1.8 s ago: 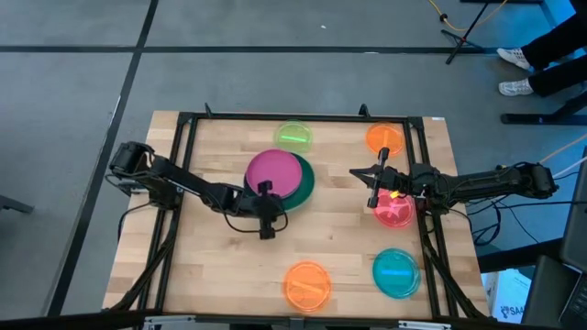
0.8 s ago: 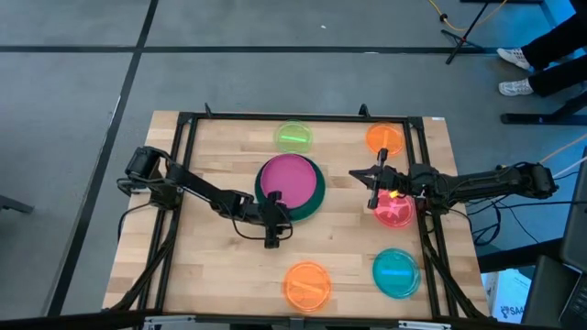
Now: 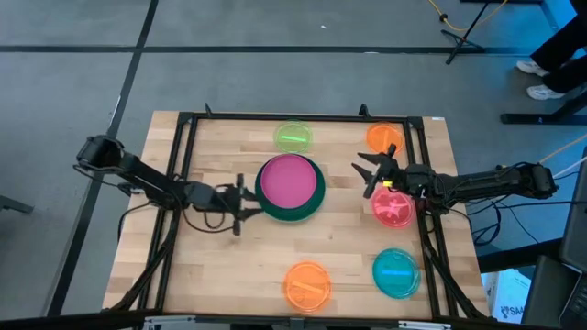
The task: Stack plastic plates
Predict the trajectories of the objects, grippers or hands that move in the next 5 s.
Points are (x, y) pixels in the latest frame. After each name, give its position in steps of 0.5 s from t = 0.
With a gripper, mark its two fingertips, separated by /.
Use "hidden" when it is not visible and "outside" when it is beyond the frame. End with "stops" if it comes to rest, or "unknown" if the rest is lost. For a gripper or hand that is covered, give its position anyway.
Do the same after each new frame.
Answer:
translucent orange plate: (384, 140) (384, 140) hidden (384, 140) (384, 140) (385, 137) (353, 149) (320, 161) (299, 169) (294, 173) (290, 182)
robot's left gripper: (268, 202)/(268, 210) (260, 192)/(260, 200) (258, 186)/(260, 194) stops
robot's right gripper: (352, 164)/(358, 155) (356, 145)/(363, 138) (362, 148)/(368, 143) (366, 147)/(372, 143) (368, 147)/(373, 144) (369, 145)/(369, 144) (342, 147)/(342, 147) (318, 171)/(318, 171) (307, 186)/(307, 186) (302, 190)/(302, 190) (303, 196)/(302, 188)

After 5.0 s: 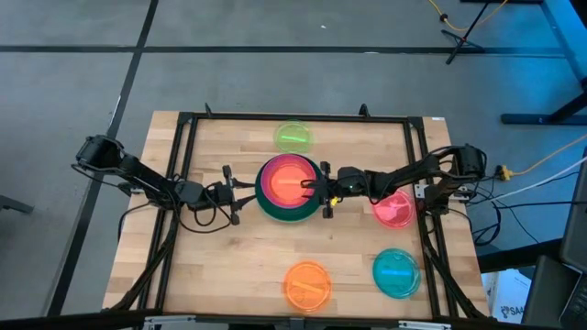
translucent pink plate: (393, 206) (393, 206) (393, 206) (393, 206) (393, 206) (384, 195) (350, 177) (307, 171) (294, 176) stops
robot's right gripper: (303, 196)/(302, 188) (331, 196)/(331, 189) (363, 213)/(366, 207) (370, 215)/(375, 209) (373, 214)/(377, 208) (374, 211)/(375, 211) (354, 193)/(354, 193) (320, 191)/(320, 191) (305, 194)/(305, 193) (305, 191)/(305, 191) (302, 195)/(302, 195)

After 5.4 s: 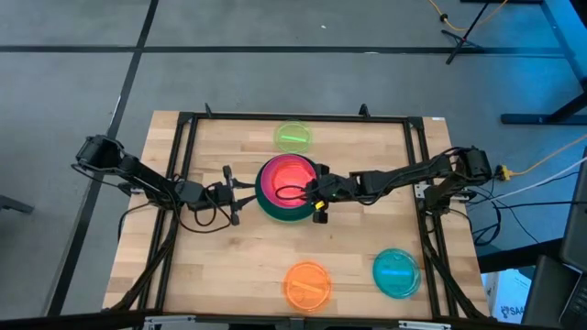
translucent orange plate: (307, 286) (307, 286) (307, 286) (307, 286) (307, 286) (310, 284) (304, 265) (297, 238) (291, 193) (292, 184) (292, 184)
robot's left gripper: (259, 186)/(260, 194) (259, 186)/(260, 195) (260, 192)/(260, 200) (259, 206)/(258, 214) (256, 214)/(255, 222) stops
robot's right gripper: (301, 198)/(302, 191) (308, 226)/(306, 217) (314, 251)/(312, 243) (312, 267)/(312, 259) (311, 264)/(311, 259) (311, 260)/(311, 260) (307, 250)/(307, 250) (301, 214)/(301, 214) (300, 171)/(300, 171) (304, 160)/(304, 160) (303, 167)/(304, 164)

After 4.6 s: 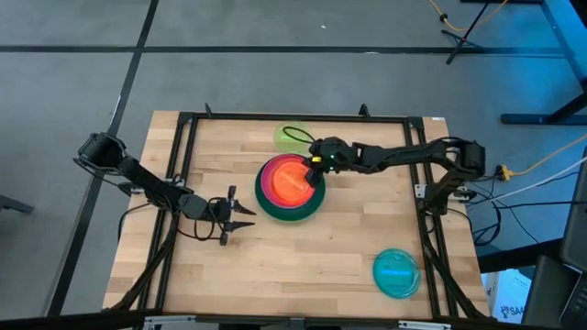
robot's right gripper: (304, 162)/(304, 162) (303, 168)/(305, 163) (321, 185)/(323, 178) (342, 213)/(344, 205) (363, 236)/(366, 228) (373, 247)/(376, 240) (382, 250)/(386, 244) (387, 250)/(390, 244) (390, 256)/(392, 249) stops

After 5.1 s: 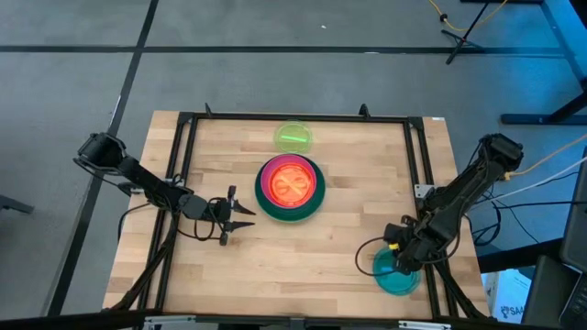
translucent teal plate: (396, 270) (396, 270) (393, 270) (364, 267) (329, 237) (312, 207) (298, 183) (292, 183) stops
robot's left gripper: (256, 215)/(255, 223) (256, 215)/(255, 223) (256, 215)/(255, 223) (256, 215)/(255, 223) (256, 215)/(255, 223) (256, 215)/(255, 223) (256, 215)/(255, 223) (257, 215)/(255, 223) (264, 181)/(266, 189) (269, 138)/(273, 144) (275, 133)/(280, 138)
robot's right gripper: (391, 254)/(393, 246) (392, 252)/(394, 245) (391, 251)/(392, 248) (375, 247)/(375, 247) (345, 222)/(345, 222) (329, 187)/(329, 187) (315, 172)/(316, 172) (307, 174)/(308, 172) (310, 167)/(316, 161) (311, 180)/(316, 173) (312, 184)/(317, 177)

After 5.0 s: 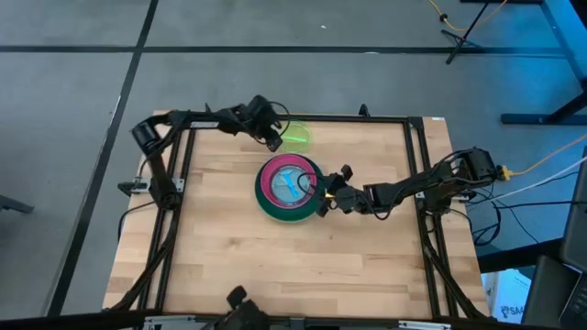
translucent lime green plate: (293, 138) (293, 138) (295, 138) (296, 140) (296, 141) (295, 131) (290, 127) (288, 168) (287, 181) (287, 184) (286, 186)
robot's left gripper: (275, 133)/(280, 138) (270, 122)/(276, 127) (272, 128)/(277, 133) (278, 135)/(282, 139) (281, 134)/(281, 134) (282, 117)/(282, 117) (277, 104)/(277, 104) (280, 145)/(280, 145) (282, 161)/(282, 161) (280, 164)/(280, 166) (277, 160)/(278, 165)
robot's right gripper: (312, 184)/(317, 177) (314, 184)/(319, 176) (314, 183)/(320, 175) (314, 183)/(320, 175) (315, 183)/(320, 175) (315, 183)/(321, 175) (314, 183)/(320, 175) (317, 184)/(323, 175) (327, 186)/(333, 177) (326, 186)/(333, 178) (325, 190)/(330, 181)

